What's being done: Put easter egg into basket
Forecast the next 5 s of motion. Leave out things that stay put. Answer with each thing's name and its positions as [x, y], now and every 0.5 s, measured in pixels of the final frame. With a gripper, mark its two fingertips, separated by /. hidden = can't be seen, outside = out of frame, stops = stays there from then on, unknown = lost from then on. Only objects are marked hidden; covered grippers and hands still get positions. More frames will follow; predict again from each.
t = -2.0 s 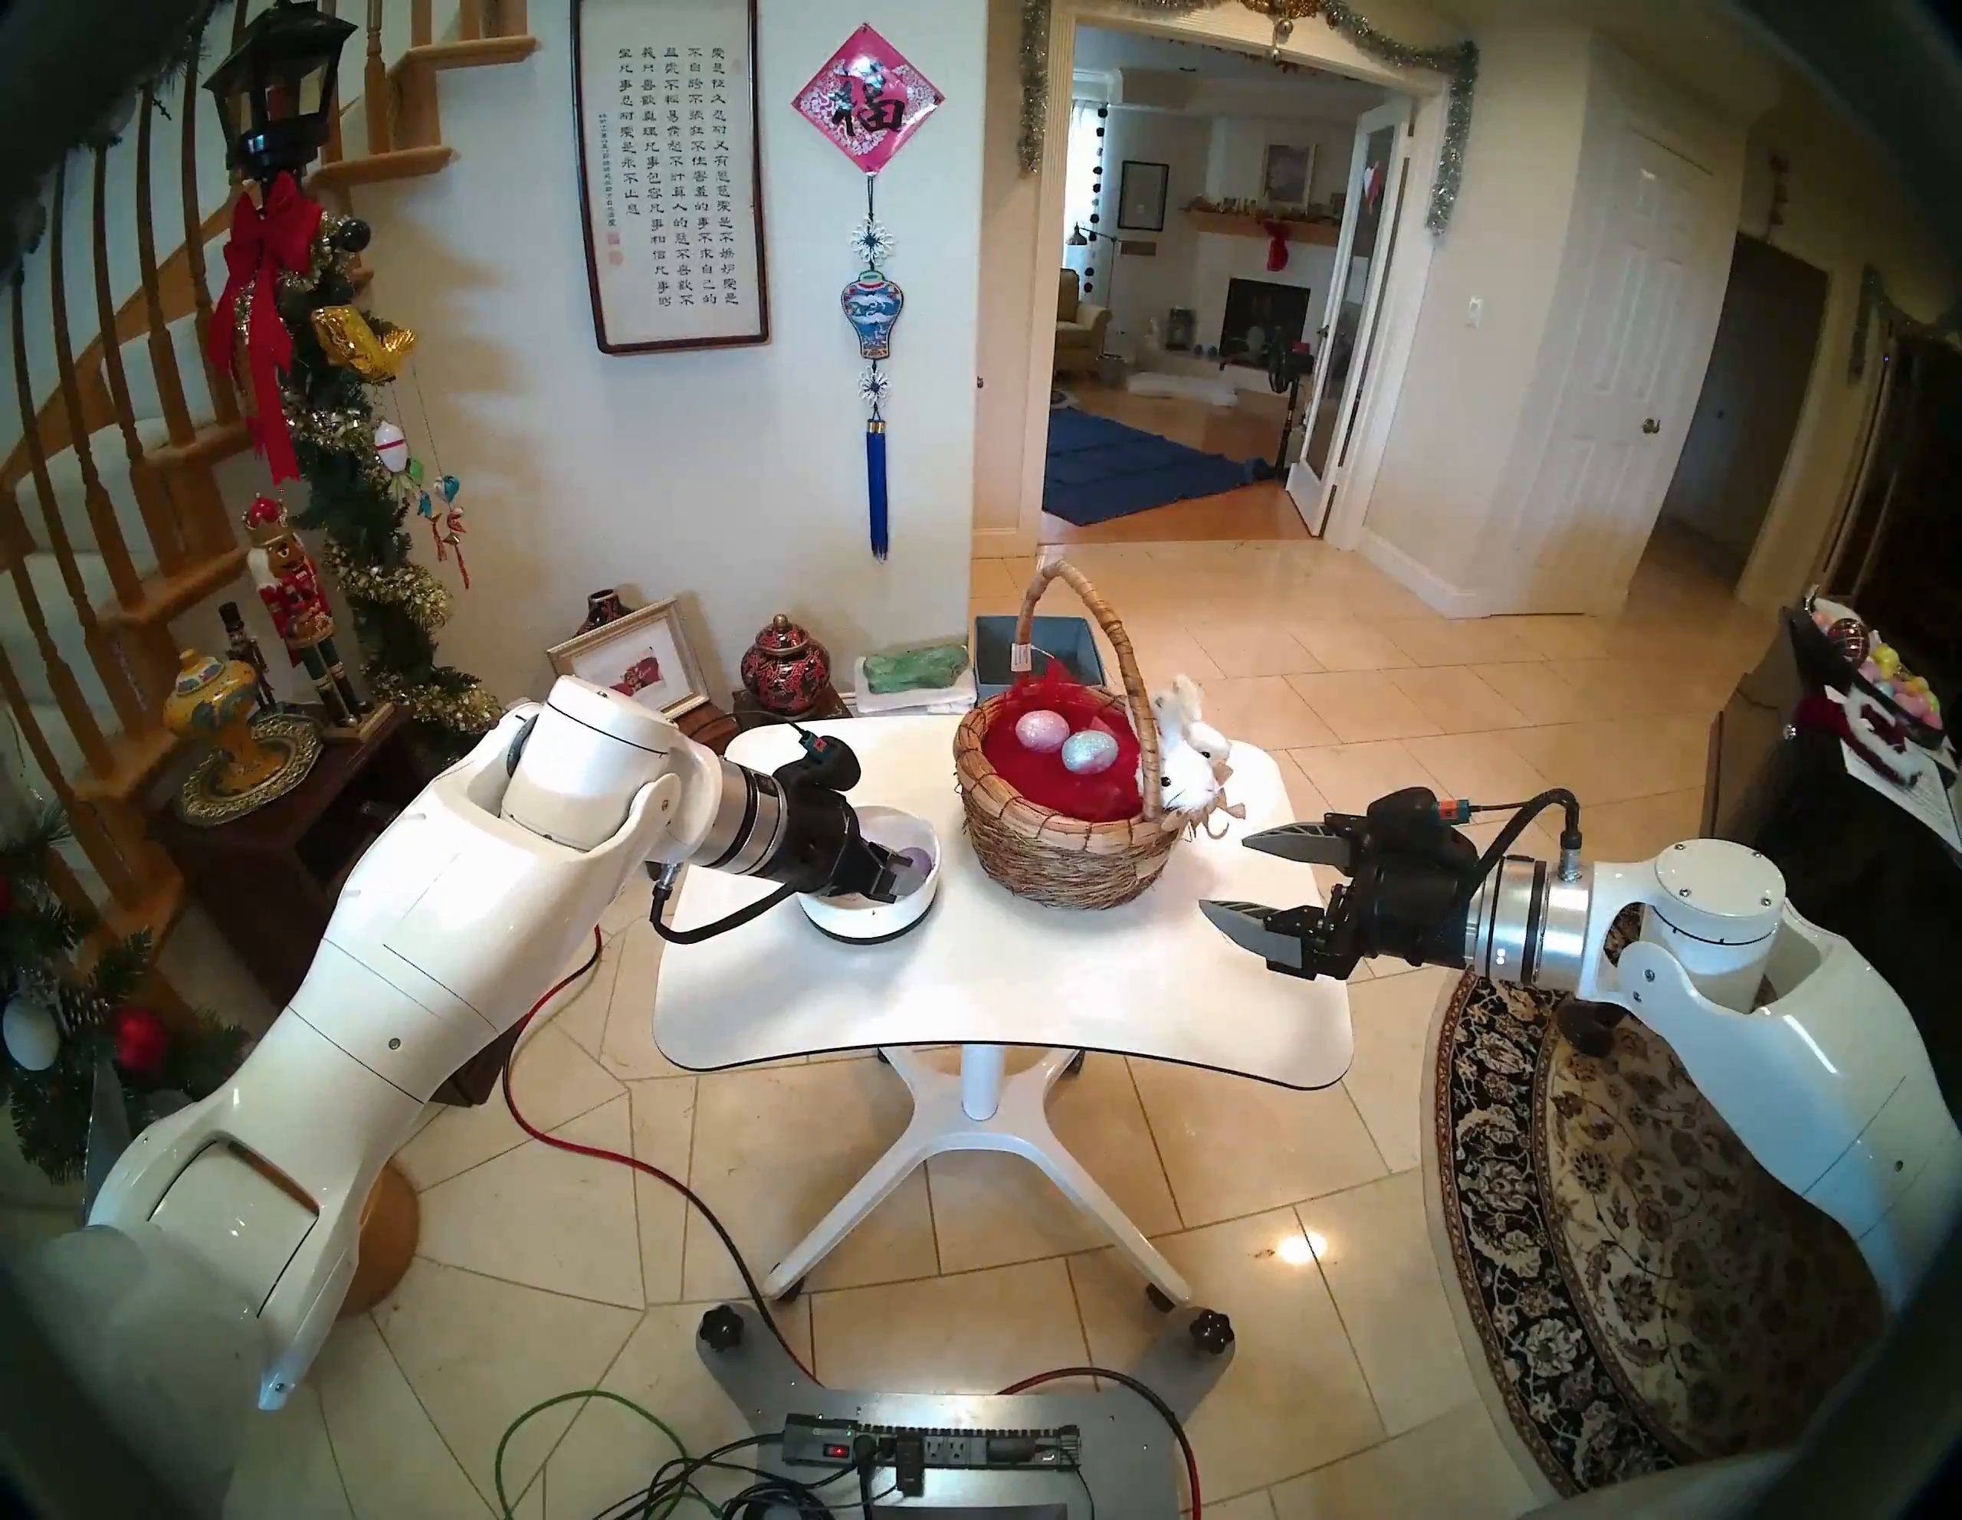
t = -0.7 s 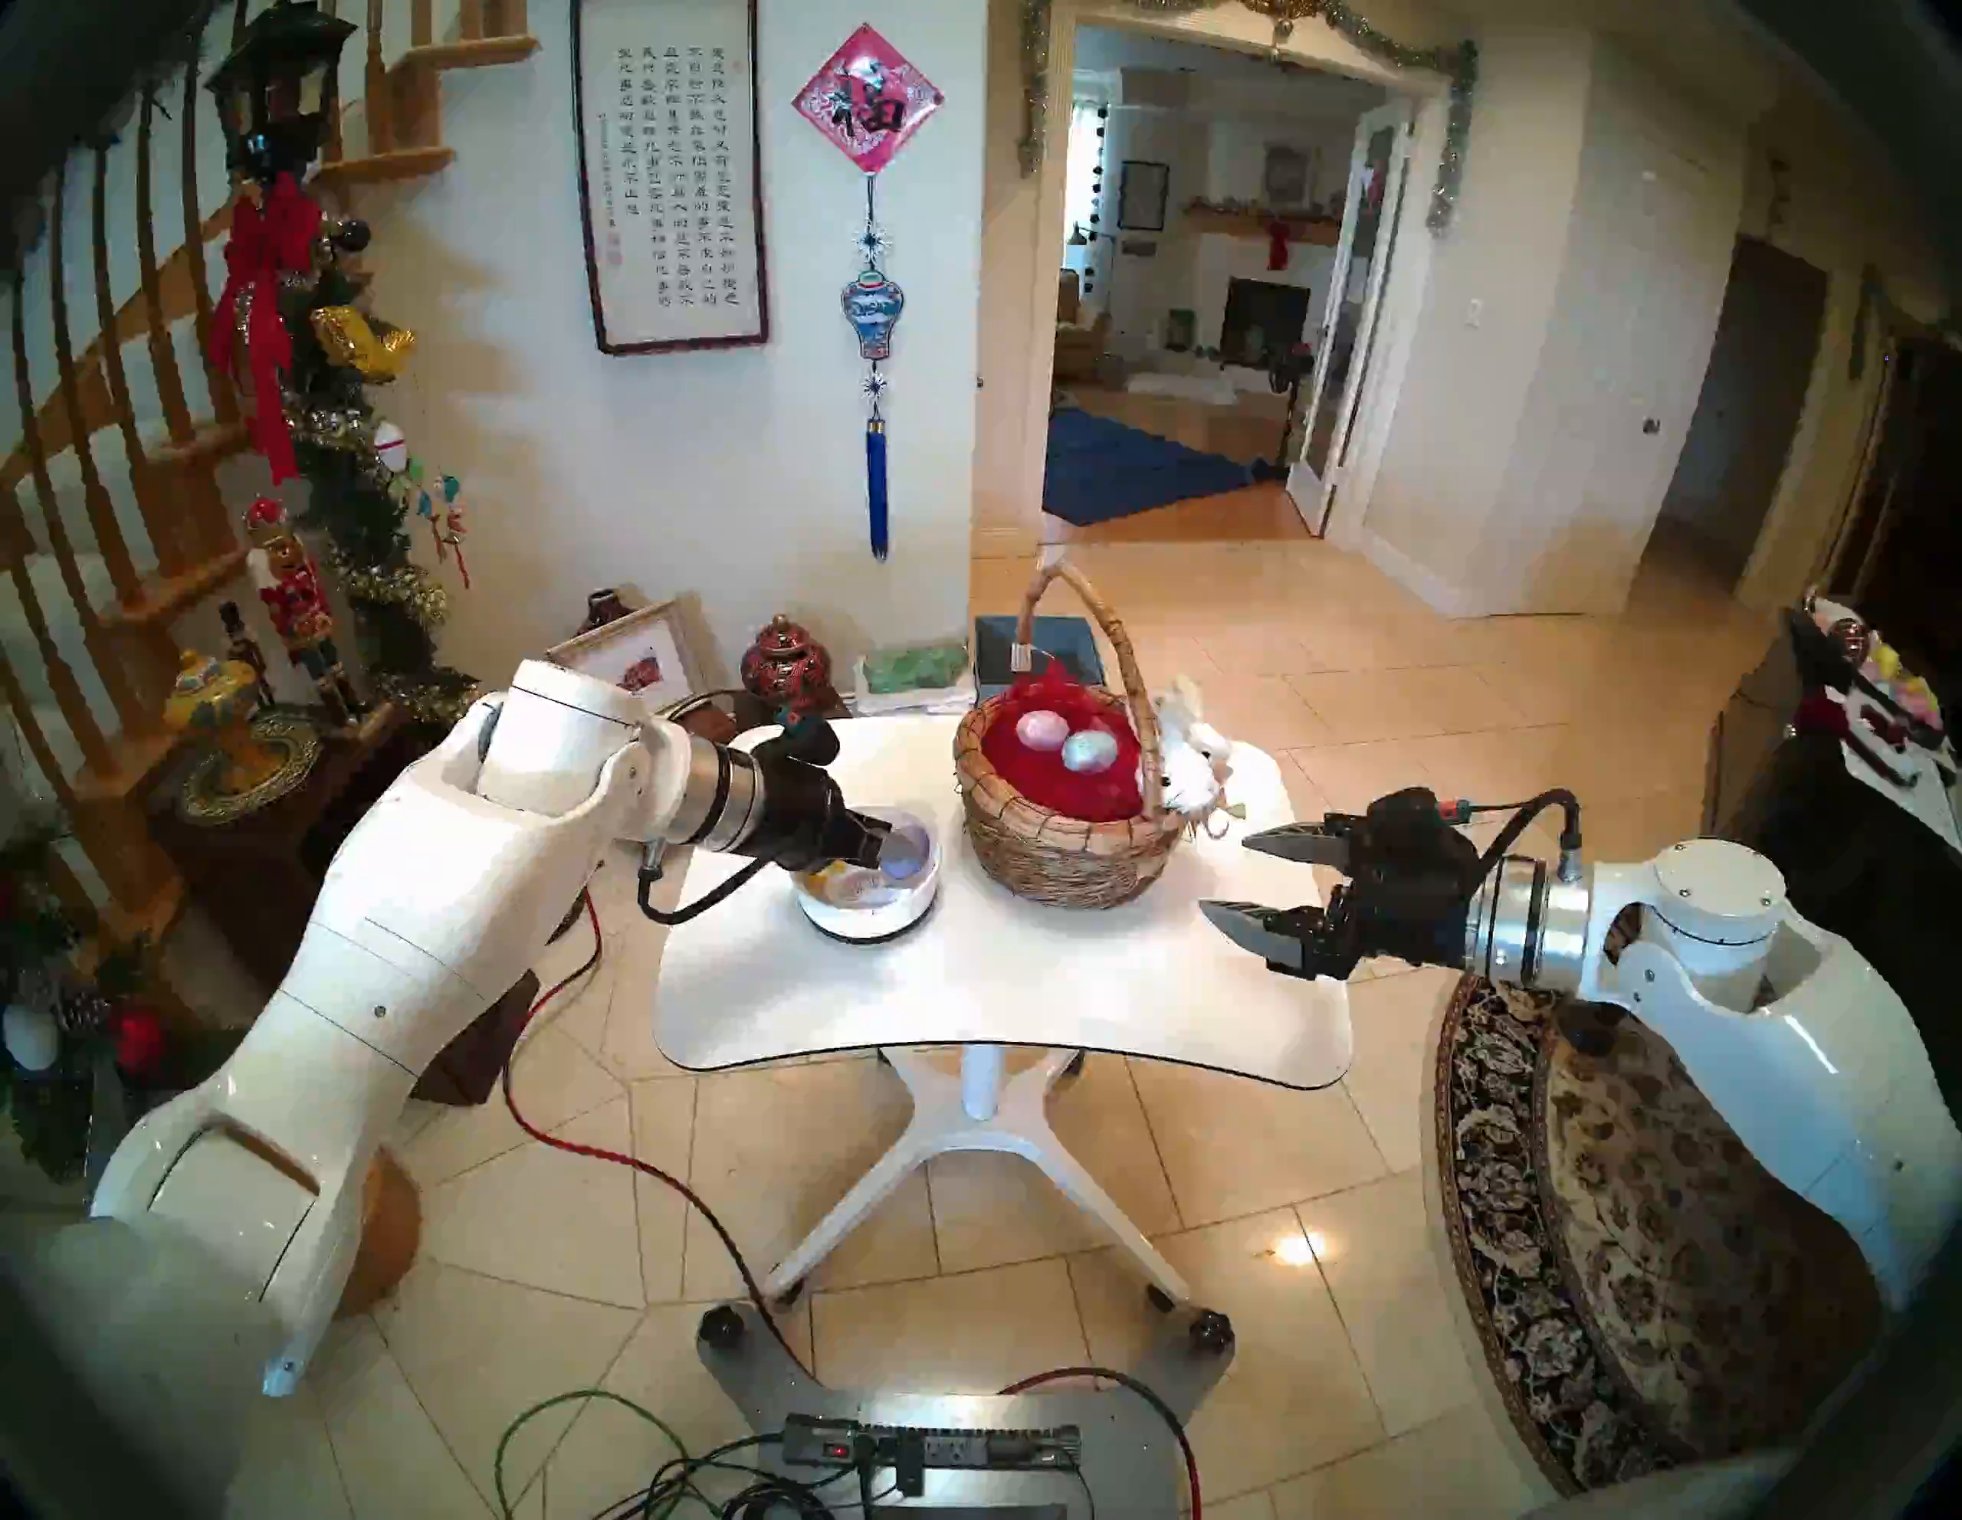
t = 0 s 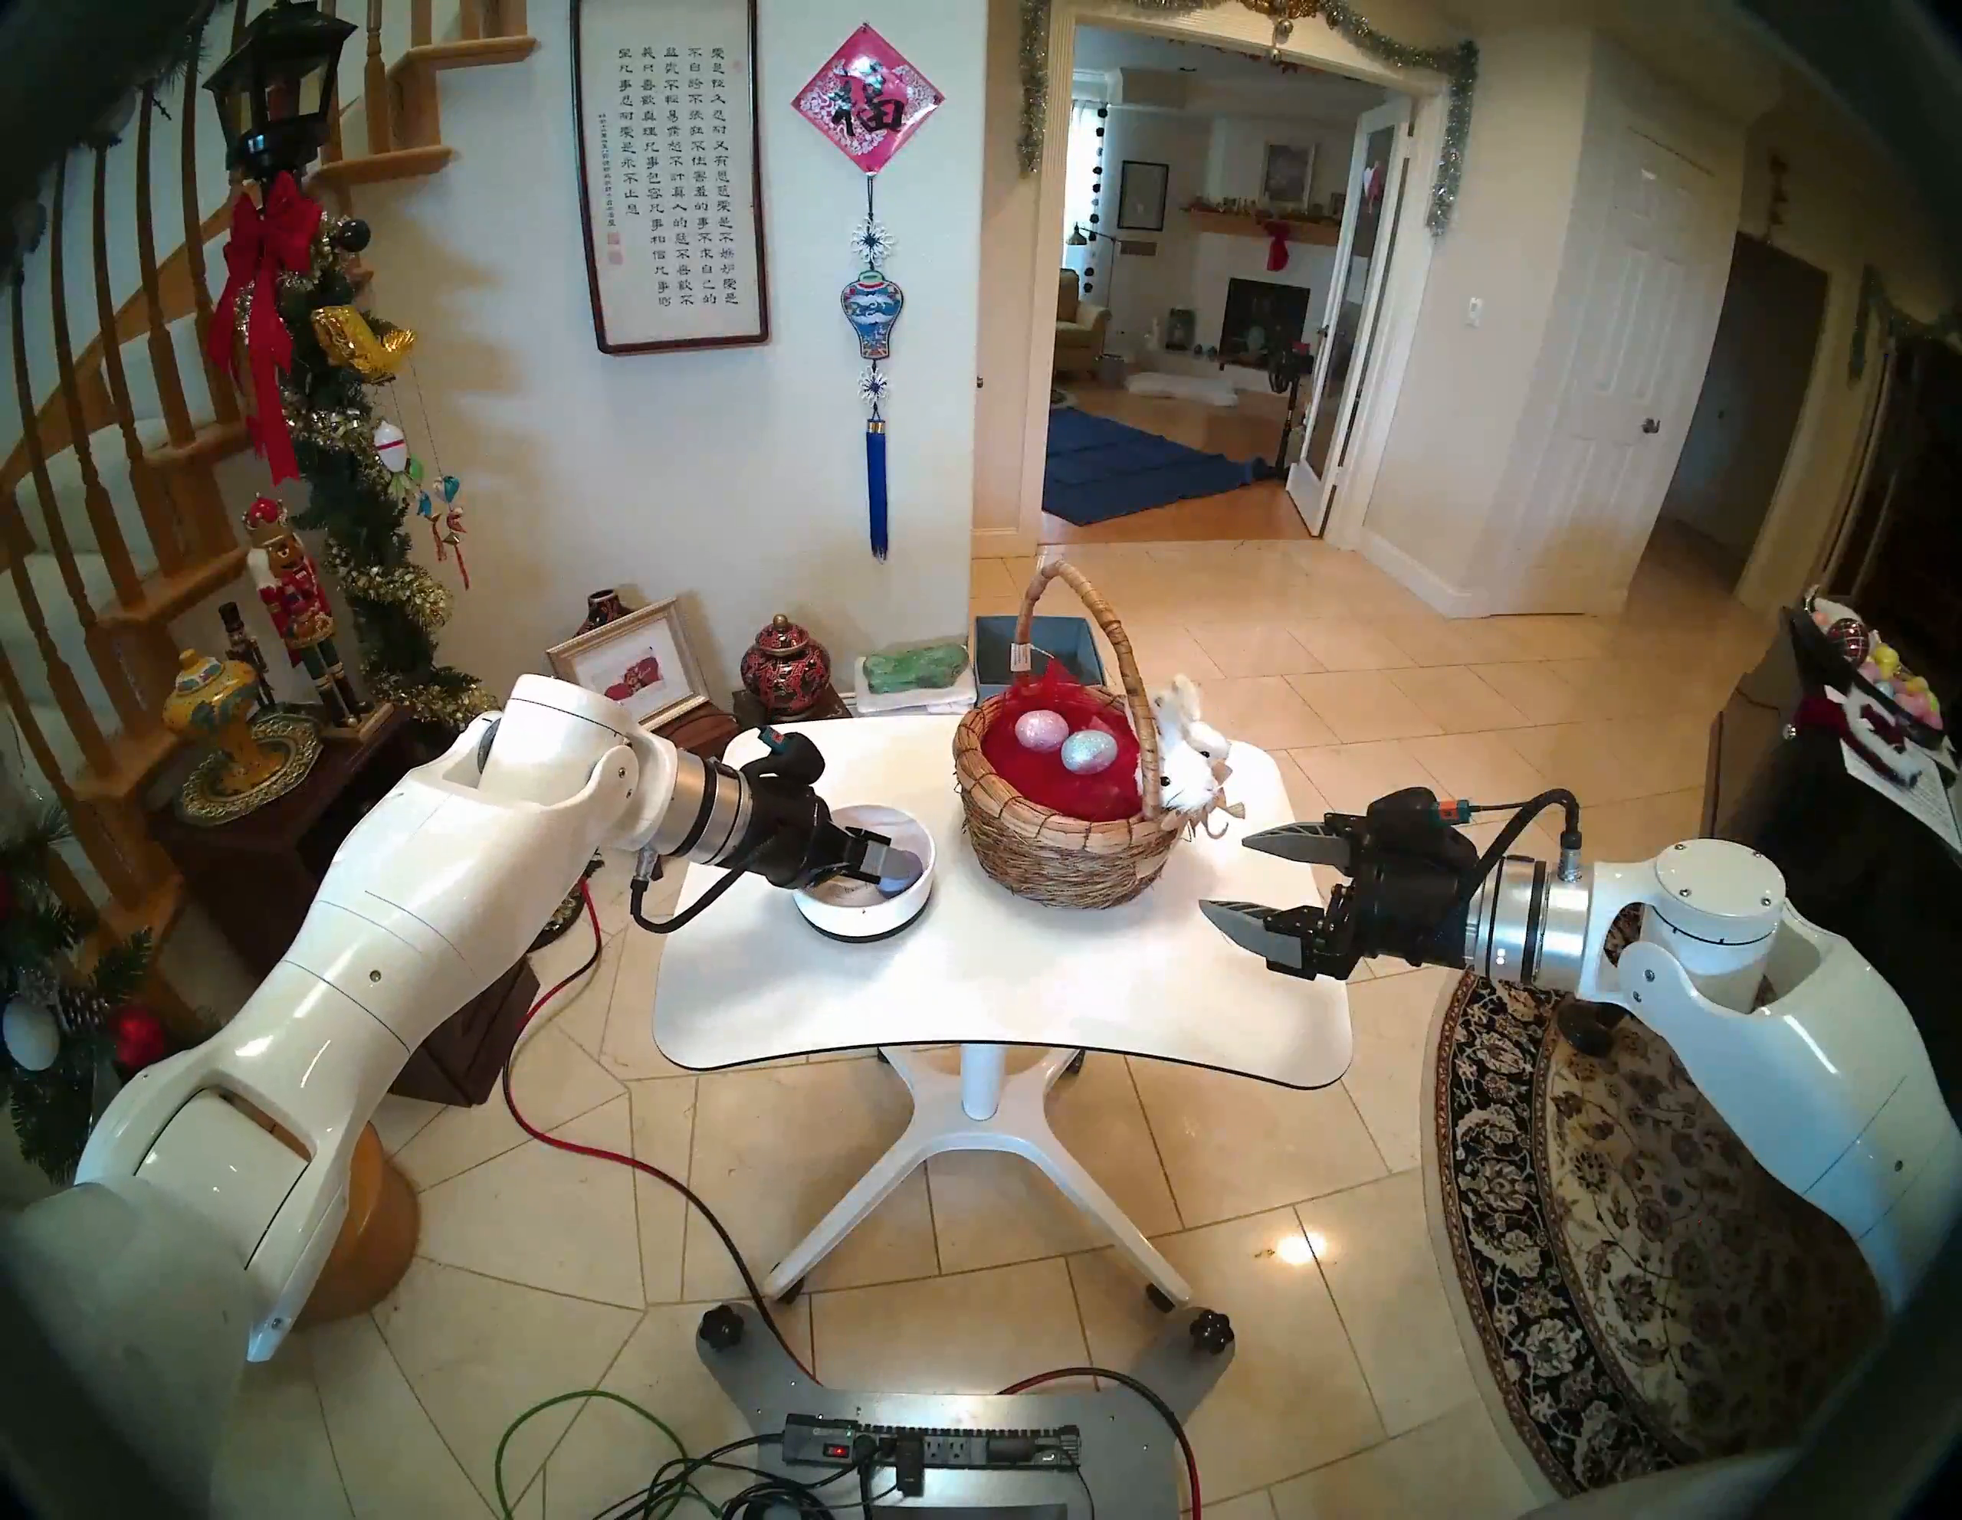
robot's left gripper: [844, 851]/[872, 856] [826, 803]/[882, 819] [842, 805]/[898, 832] [852, 822]/[905, 853] [867, 834]/[915, 865] [865, 850]/[915, 881] [869, 840]/[916, 867] [877, 831]/[925, 857] stops

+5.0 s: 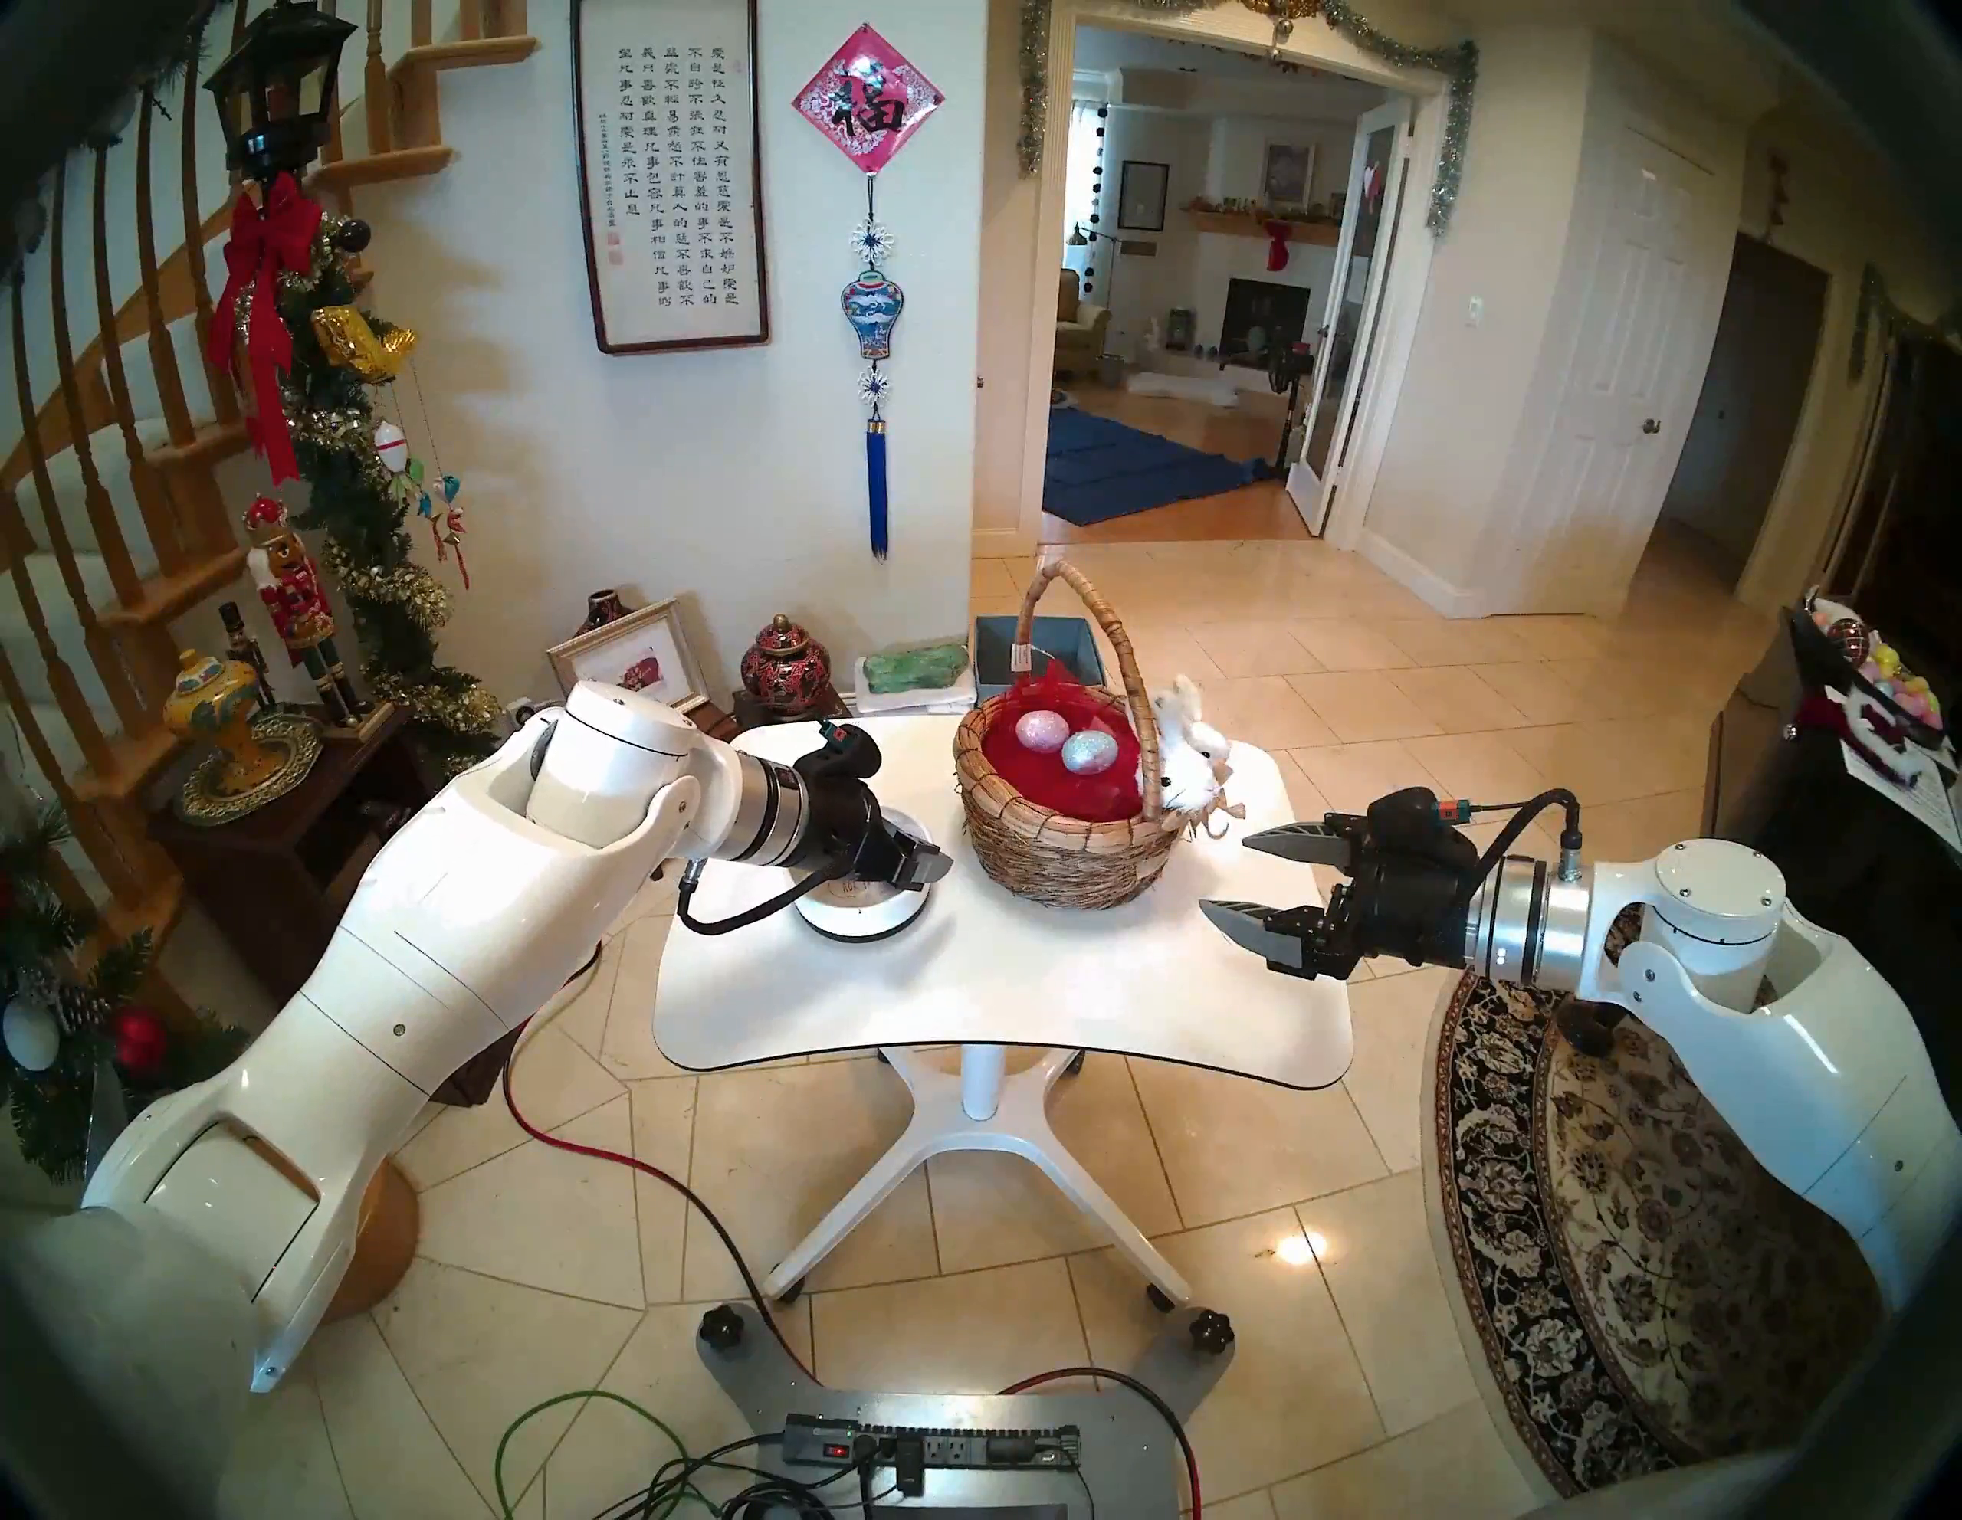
purple easter egg: hidden hidden [895, 873] [895, 872] [894, 871] [889, 873] [886, 873] [884, 863] [882, 840] [883, 806] [923, 748]
robot's left gripper: [874, 821]/[922, 852] [858, 835]/[903, 864] [871, 842]/[908, 865] [865, 843]/[897, 862] [858, 833]/[893, 854] [846, 844]/[881, 864] [843, 845]/[886, 869] [855, 846]/[879, 859] [851, 808]/[875, 820] [850, 772]/[875, 783] [888, 716]/[914, 726]

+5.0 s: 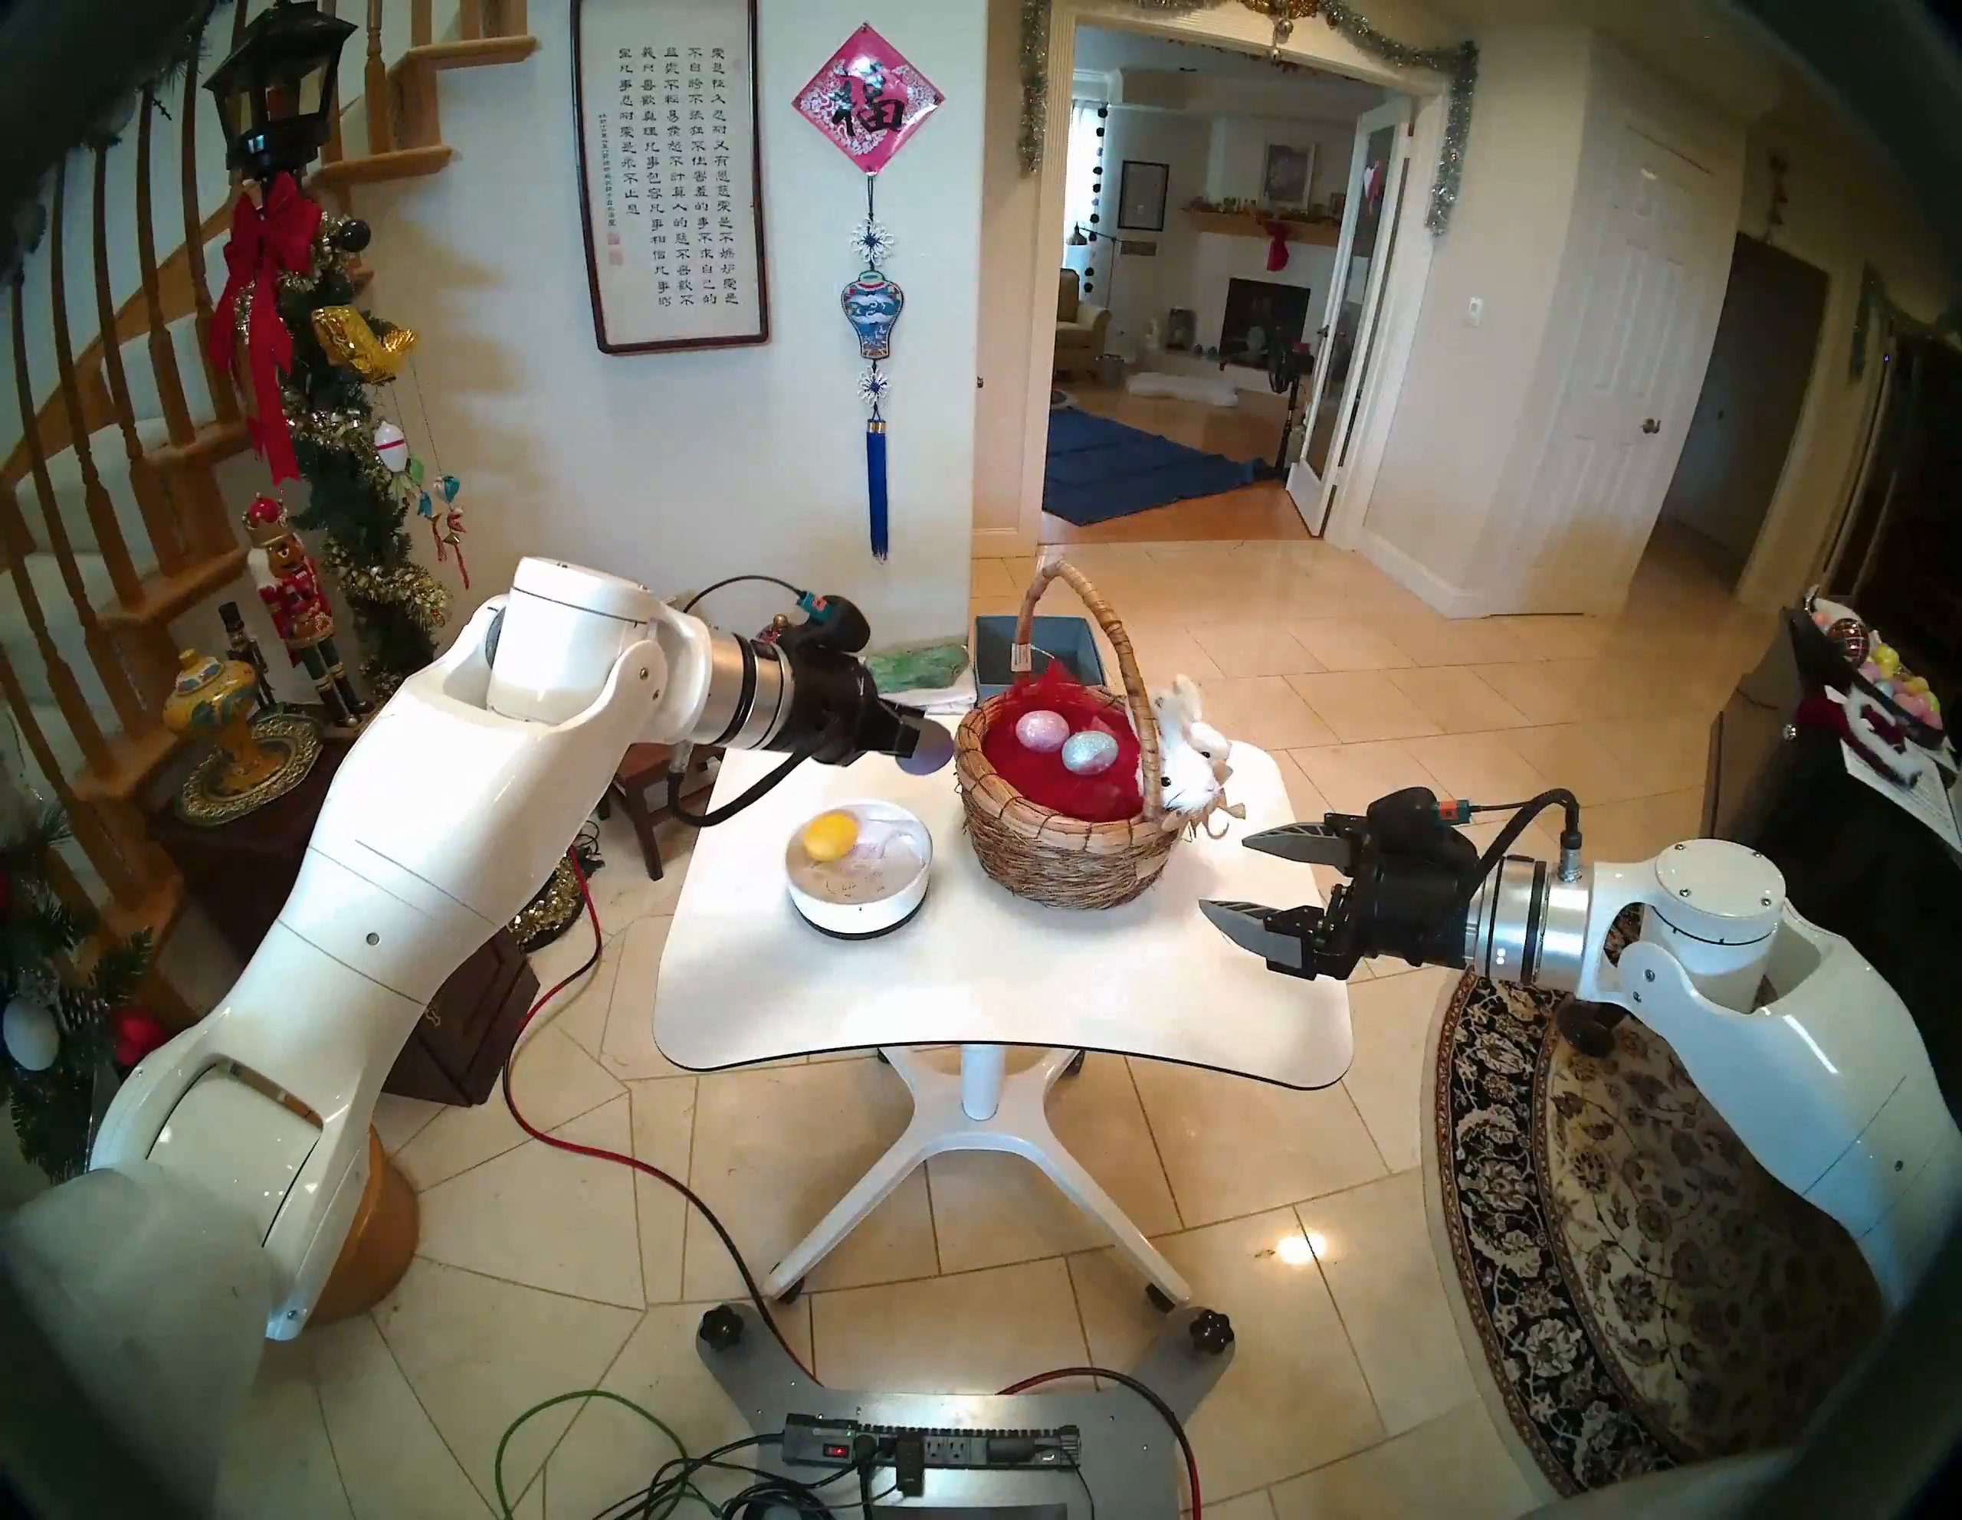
purple easter egg: [923, 748] [1004, 715] [1053, 747] [1063, 759] stops
robot's left gripper: [888, 716]/[914, 726] [967, 674]/[994, 685] [1040, 691]/[1067, 704] [1031, 666]/[1078, 691] [995, 647]/[1040, 672] [885, 674]/[928, 705] [820, 716]/[865, 764] [789, 792]/[833, 842] [767, 822]/[815, 868] [775, 838]/[824, 882] [788, 826]/[835, 871]

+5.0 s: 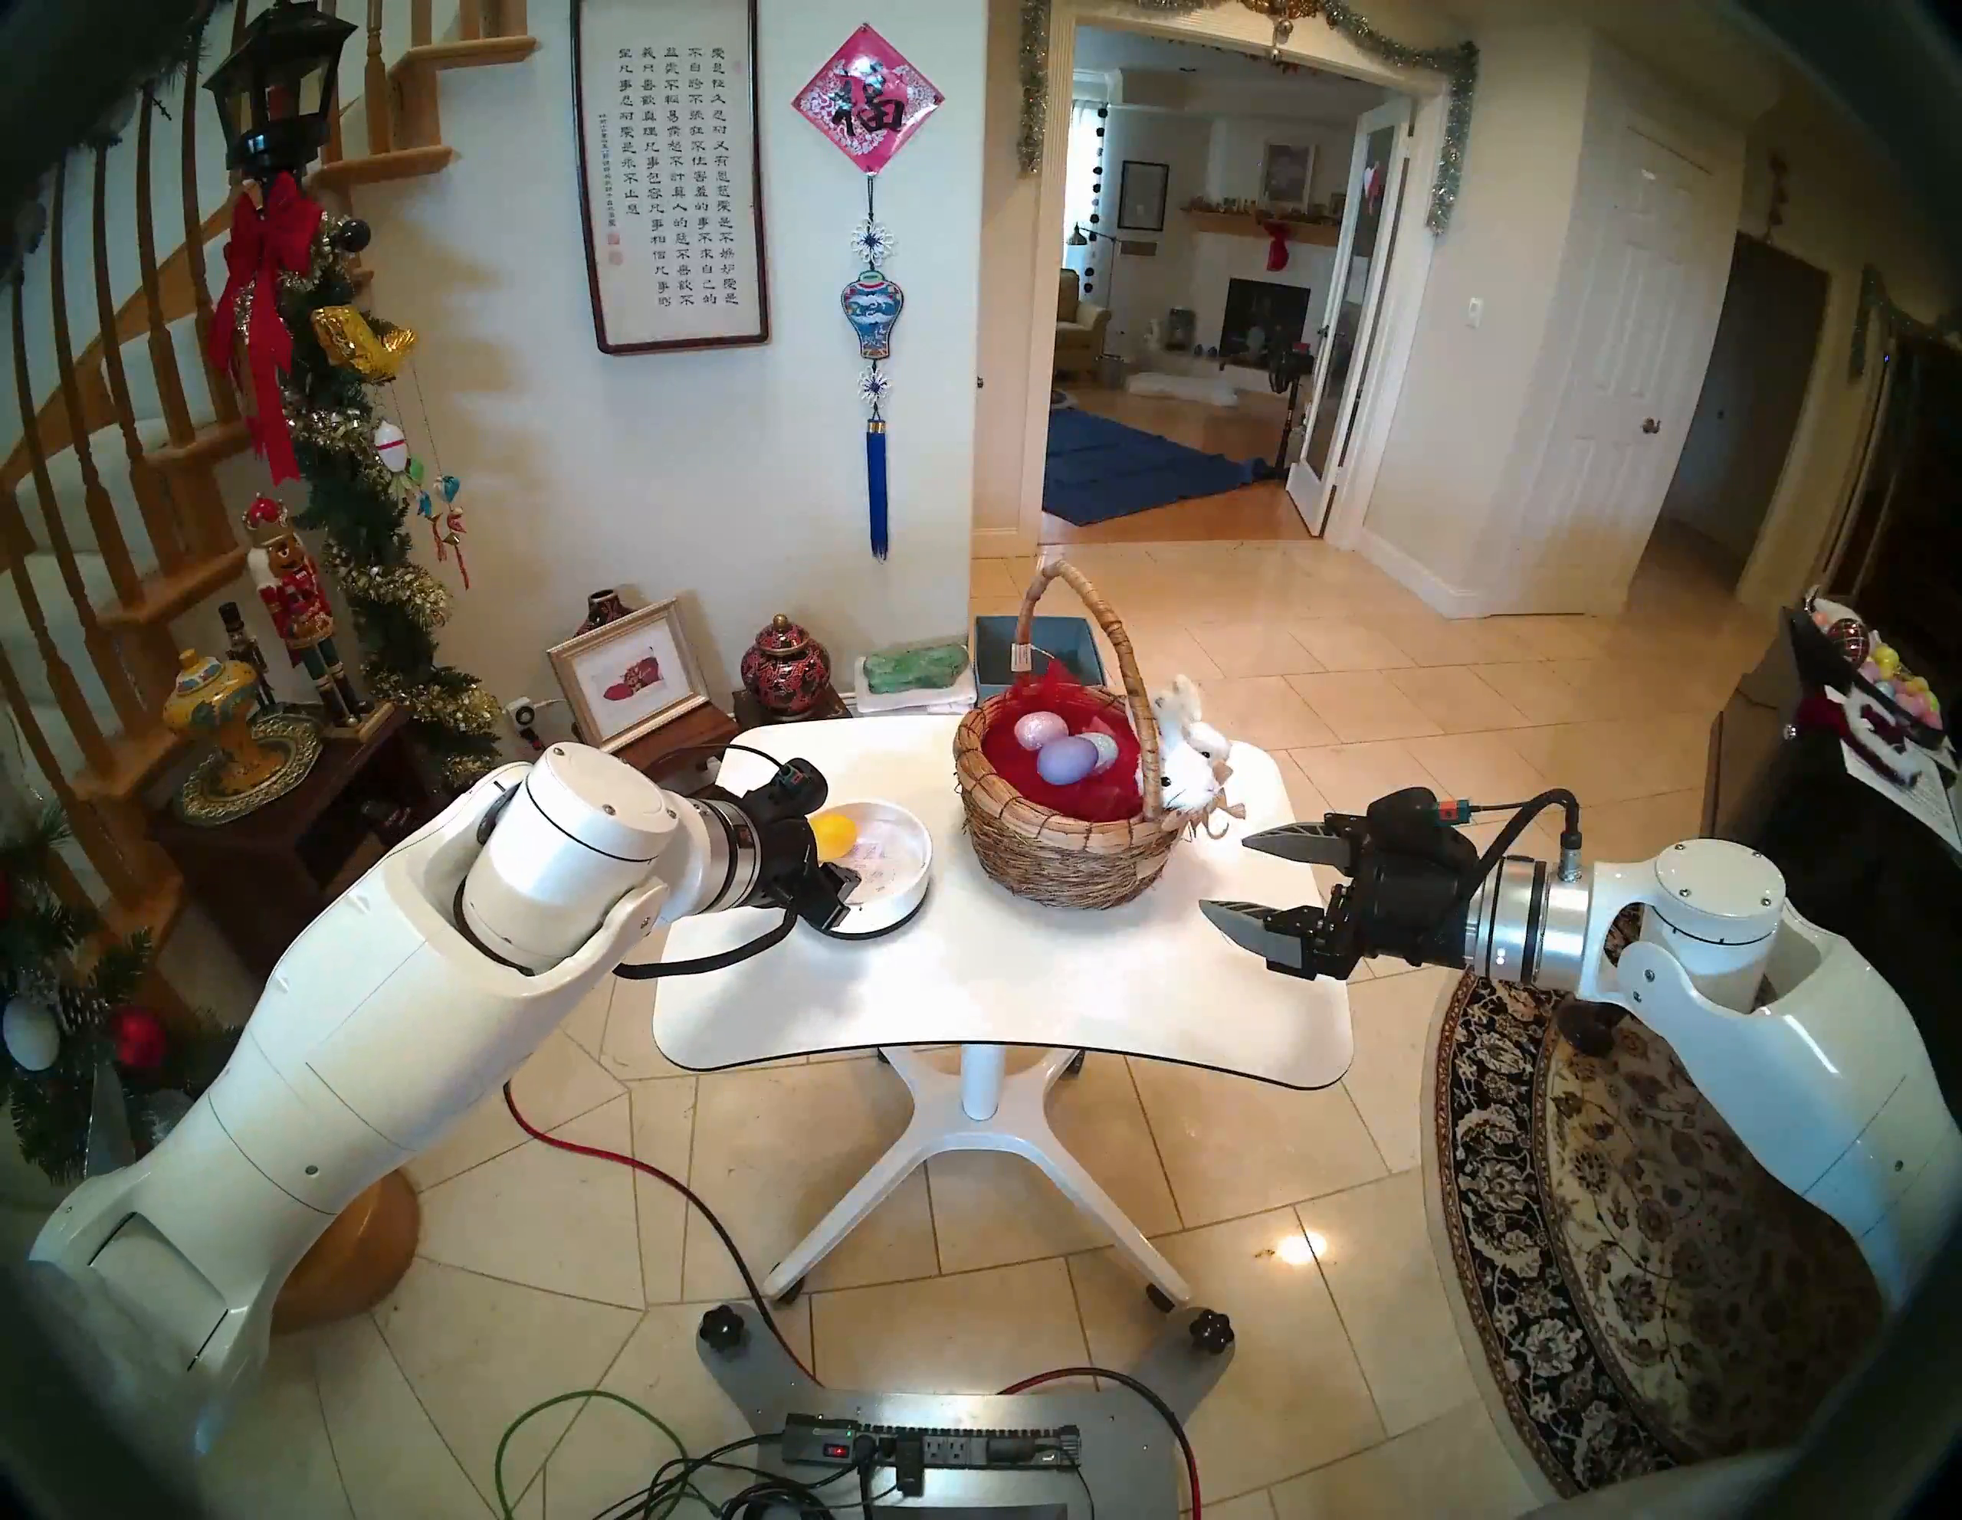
robot's left gripper: [788, 826]/[835, 871] [784, 814]/[829, 859] [785, 812]/[829, 858] [786, 814]/[829, 859] [789, 815]/[832, 861] [782, 820]/[824, 865] [799, 833]/[815, 850] [812, 809]/[827, 825] [797, 813]/[827, 842] stops

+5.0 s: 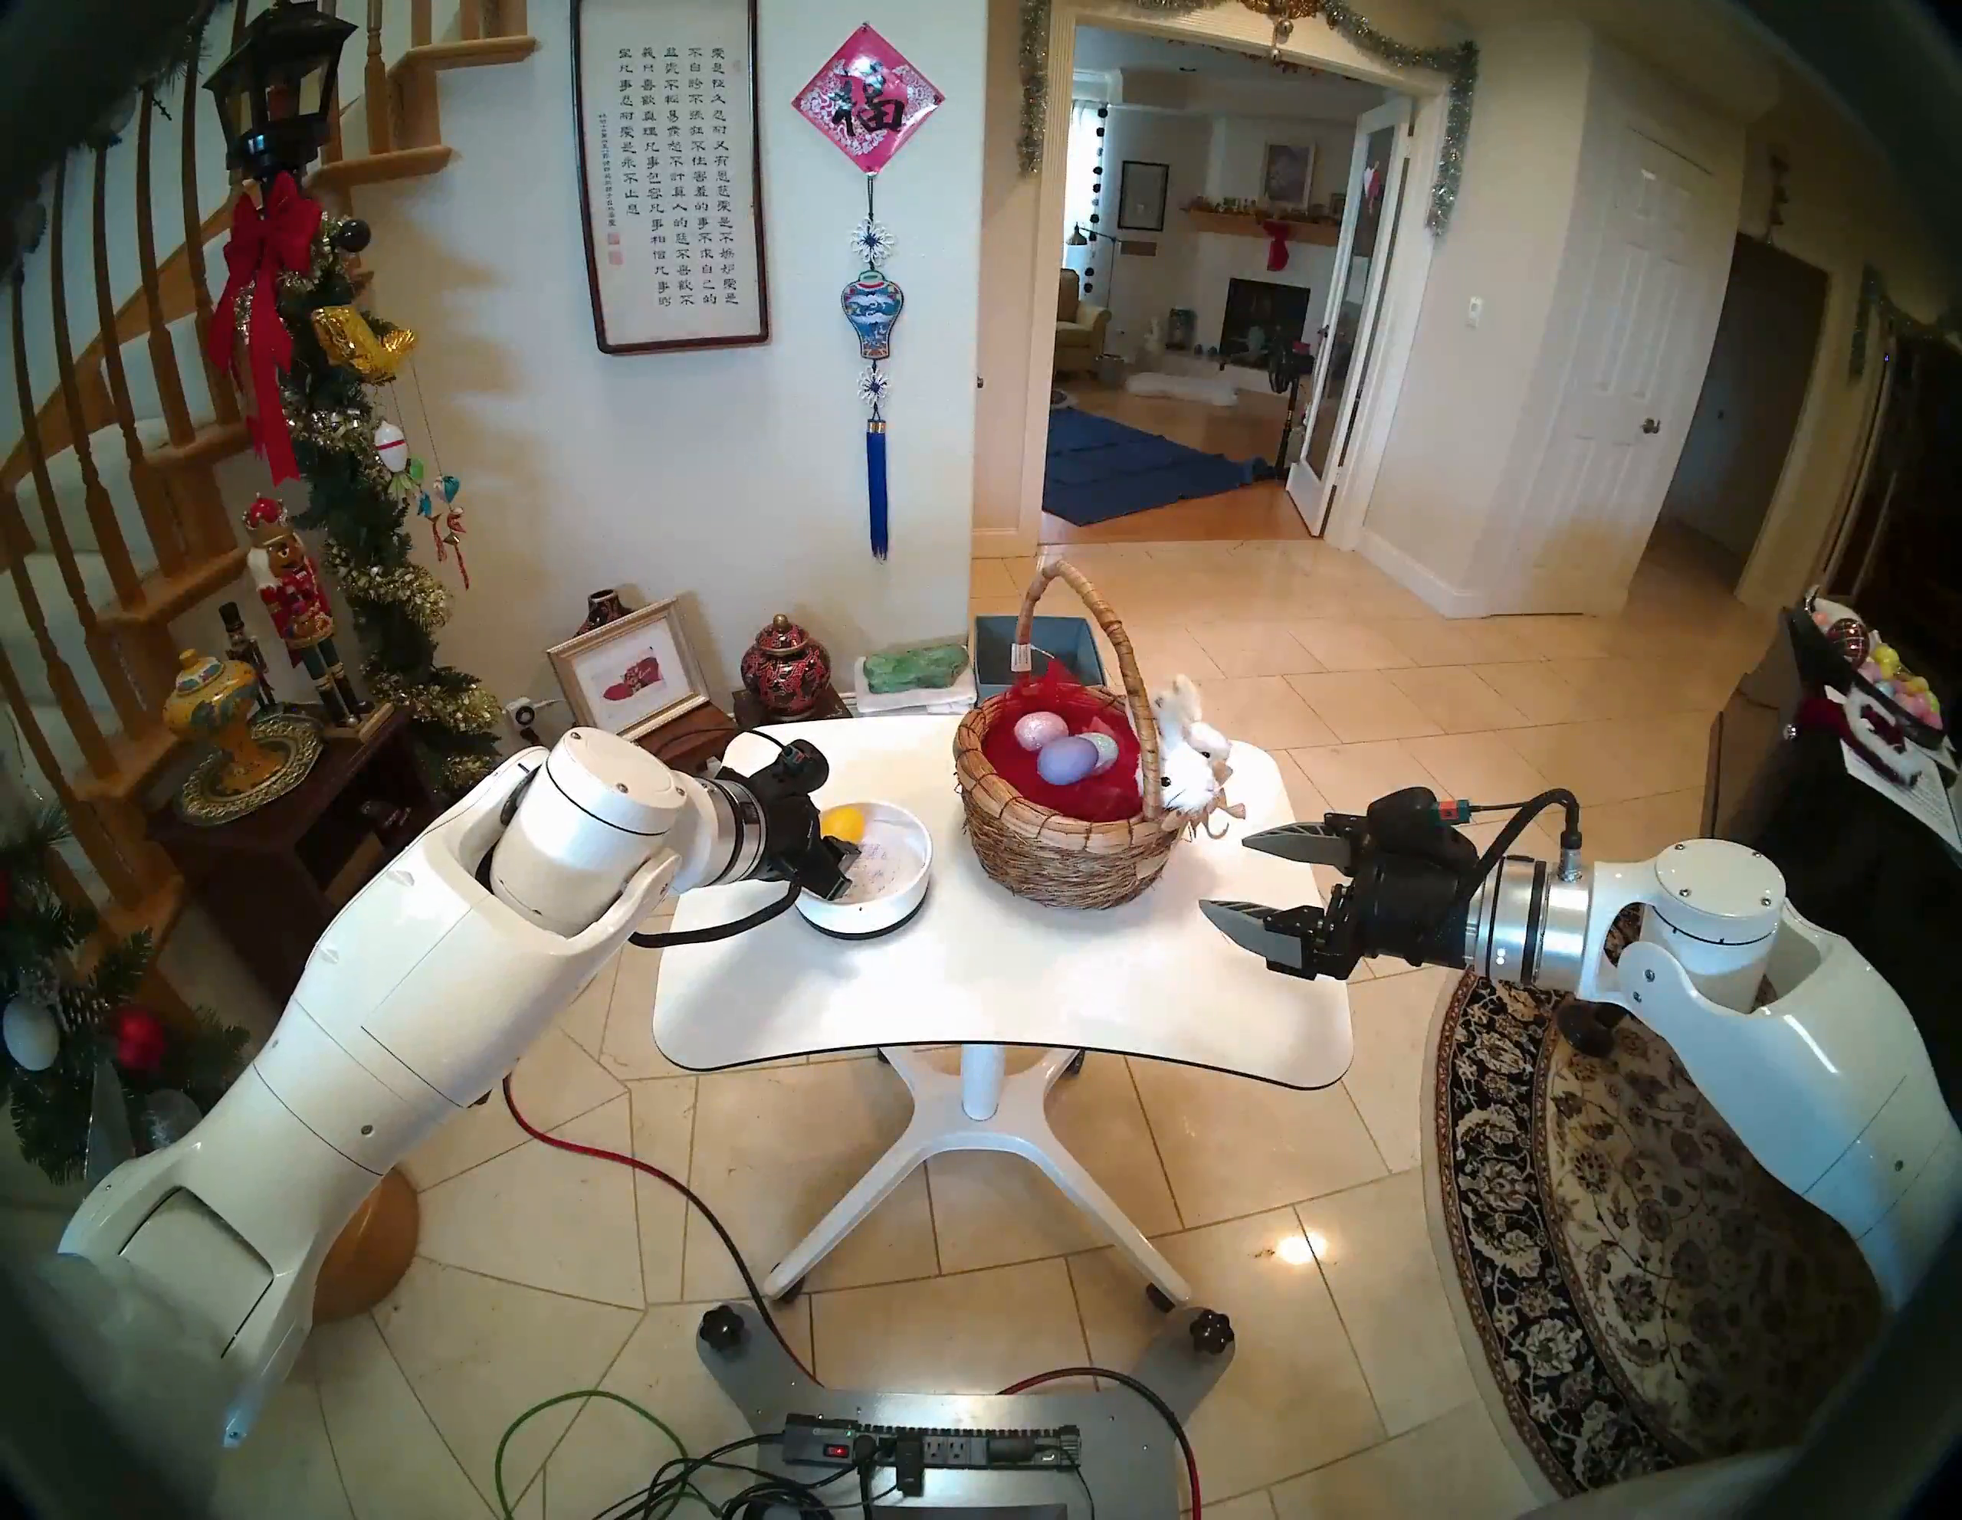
yellow easter egg: [840, 827] [840, 827] [842, 827] [843, 826] [843, 824] [844, 822] [848, 813] [866, 775] [917, 720] [984, 687] [1022, 688]
robot's left gripper: [795, 805]/[837, 845] [799, 809]/[840, 848] [800, 810]/[841, 849] [801, 806]/[847, 847] [809, 806]/[852, 845] [808, 812]/[842, 844] [808, 812]/[834, 836] [824, 769]/[845, 788] [874, 705]/[896, 724] [958, 678]/[980, 697] [1006, 682]/[1027, 699]

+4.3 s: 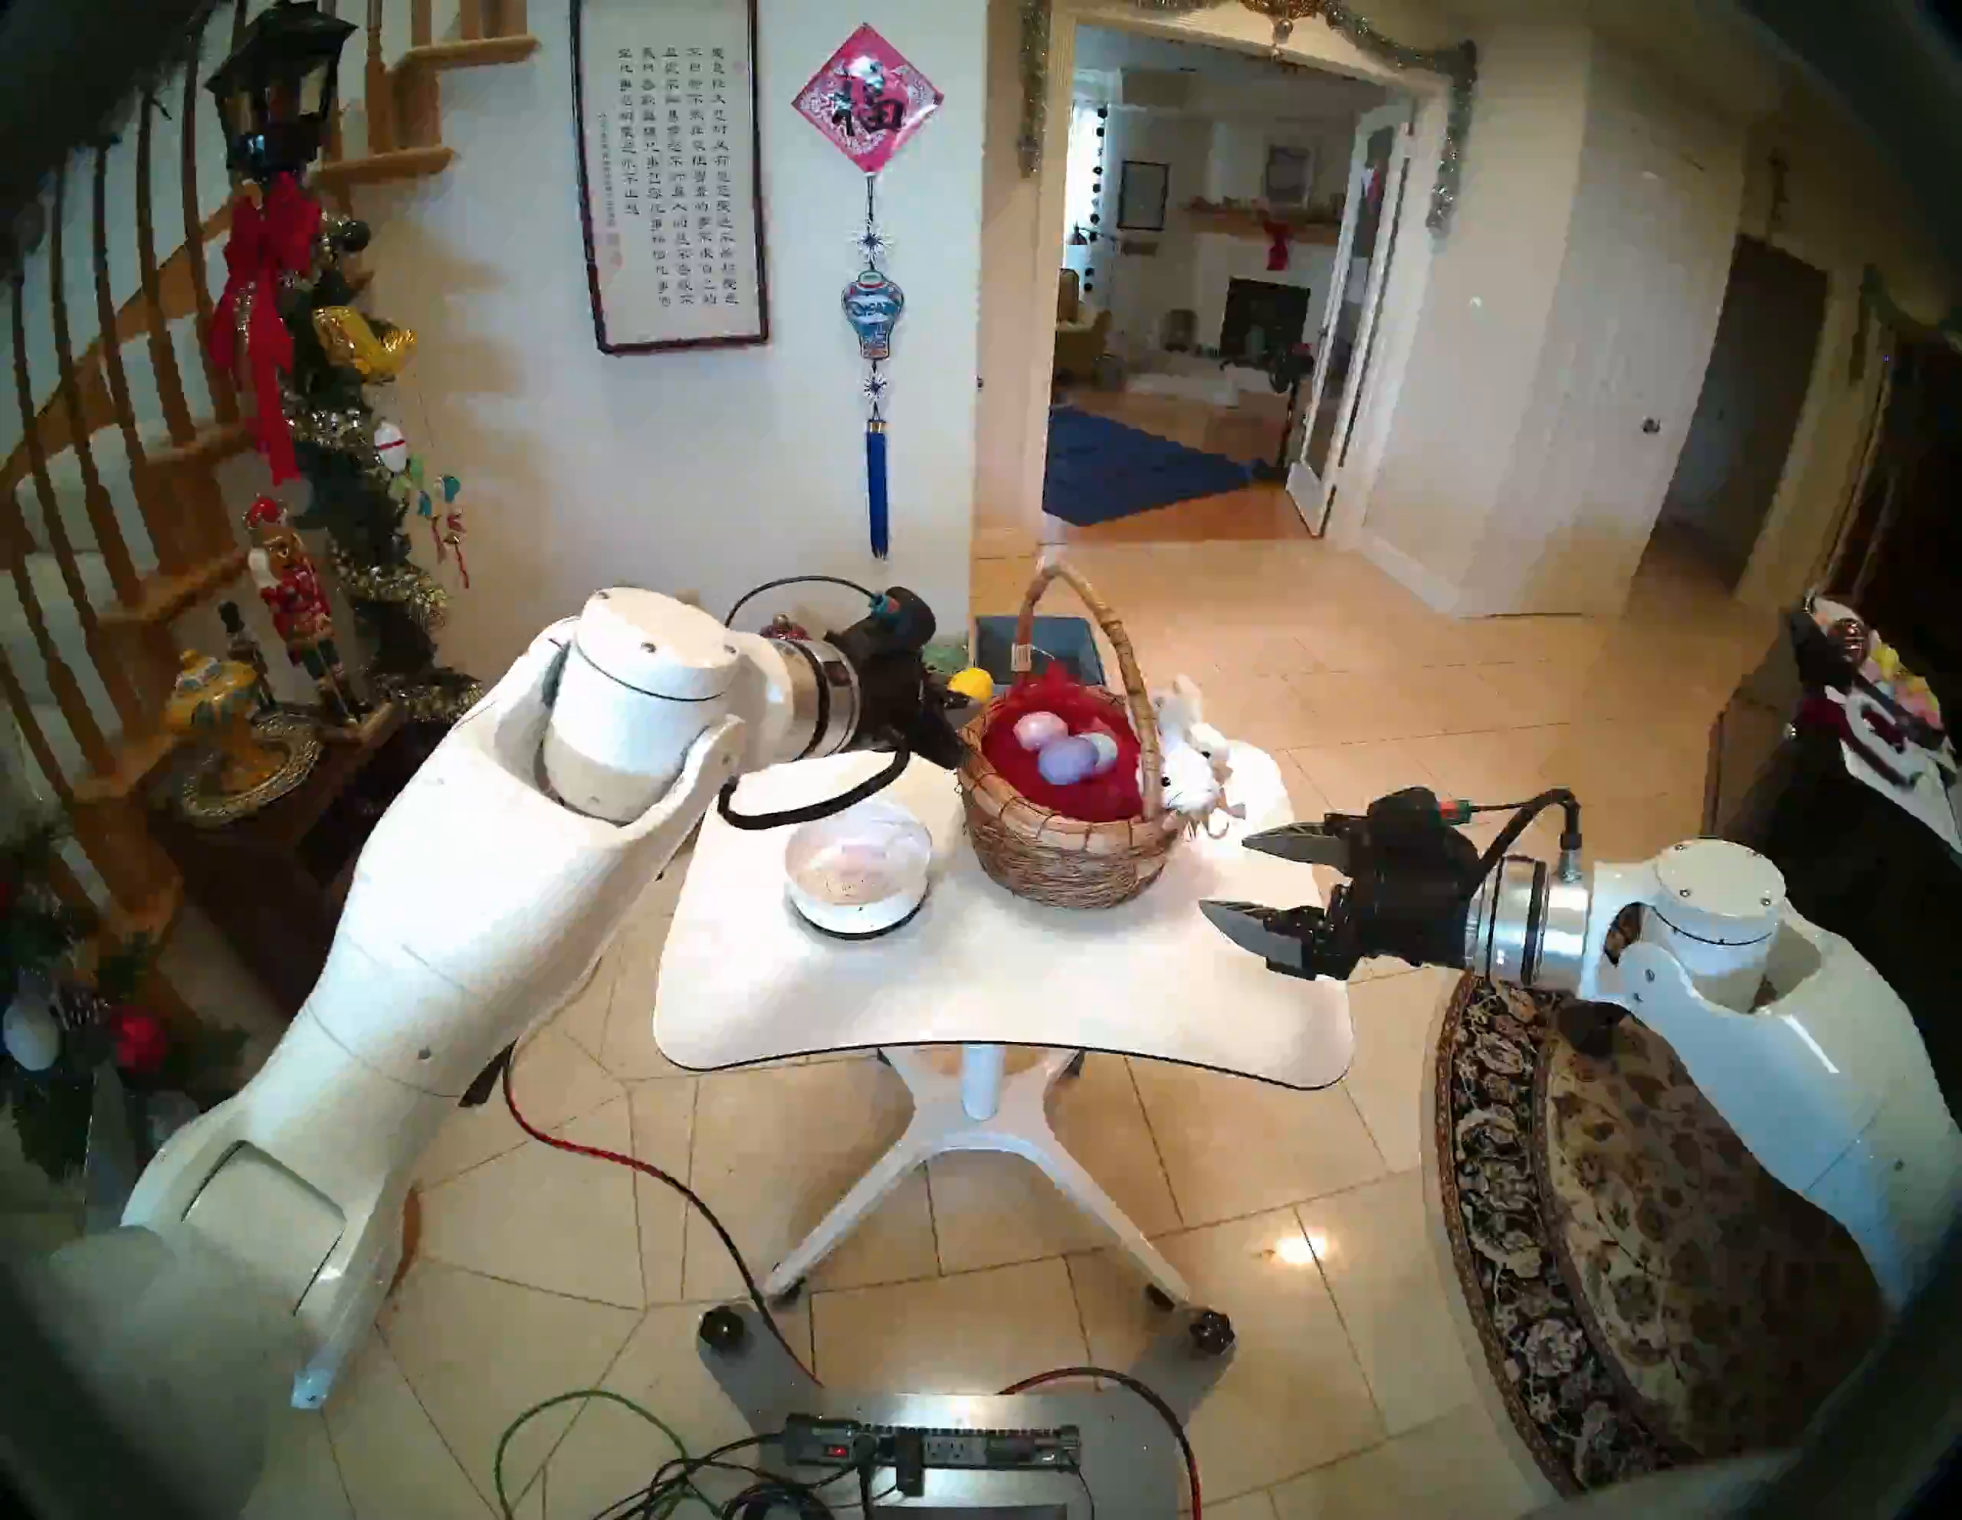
yellow easter egg: [969, 686] [1007, 687] [1044, 688] [1082, 689] [1091, 705] [1100, 720] stops
robot's left gripper: [928, 679]/[950, 698] [989, 685]/[1011, 702] [1020, 671]/[1040, 686] [1045, 672]/[1064, 687] [1055, 683]/[1077, 703] [1035, 660]/[1075, 698] [1011, 641]/[1056, 679] [900, 673]/[950, 713] [810, 712]/[854, 762] [760, 770]/[803, 822] [750, 766]/[803, 823]

